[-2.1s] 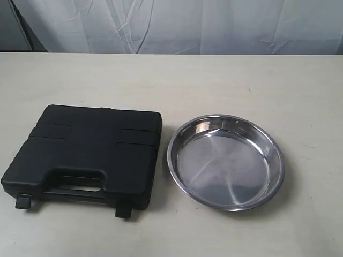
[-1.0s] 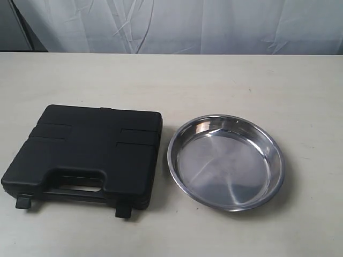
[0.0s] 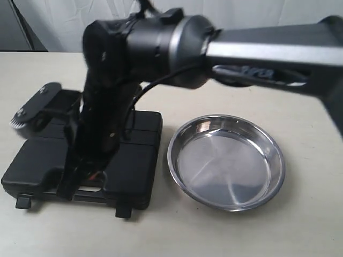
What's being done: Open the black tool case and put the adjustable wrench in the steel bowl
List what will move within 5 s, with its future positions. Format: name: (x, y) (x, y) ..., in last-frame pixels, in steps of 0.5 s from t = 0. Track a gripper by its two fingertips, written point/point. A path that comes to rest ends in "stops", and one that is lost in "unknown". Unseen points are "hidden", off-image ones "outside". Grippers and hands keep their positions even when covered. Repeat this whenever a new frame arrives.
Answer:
black tool case: (84, 157) (84, 157) (84, 157) (84, 158) (84, 157) (84, 156) (92, 138) (101, 122) (108, 113) (109, 119) (109, 130)
black-handled adjustable wrench: hidden hidden hidden hidden hidden hidden (105, 152) (112, 146) (115, 146) (114, 147) (113, 149)
robot's right gripper: (84, 175)/(84, 175) (63, 201)/(65, 195) (70, 219)/(81, 188) (75, 205)/(79, 195) (73, 200)/(76, 191) (62, 175)/(66, 164) (76, 91)/(79, 84) (128, 27)/(128, 27) (138, 28)/(139, 27) (148, 81)/(148, 81) (98, 141)/(115, 123)

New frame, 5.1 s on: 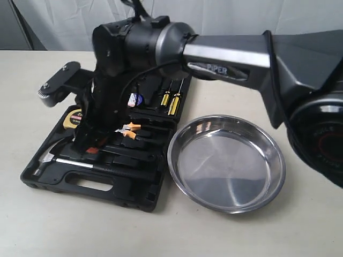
black-handled adjustable wrench: (113, 149) (113, 149) (113, 149) (112, 149) (112, 149) (112, 149) (111, 143) (113, 128) (139, 126) (188, 148) (228, 165)
robot's right gripper: (92, 149)/(107, 129) (103, 164)/(114, 143) (98, 155)/(110, 135) (103, 161)/(113, 143) (104, 160)/(119, 138) (109, 155)/(115, 145) (107, 147)/(114, 137) (101, 137)/(108, 127) (147, 106)/(156, 99) (220, 156)/(230, 151) (217, 162)/(230, 154)

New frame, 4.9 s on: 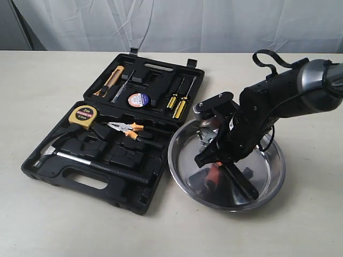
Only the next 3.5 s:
robot's right gripper: (219, 161)/(229, 155) (220, 145)/(237, 137) (280, 123)/(280, 123) (326, 118)/(327, 118) outside outside stops

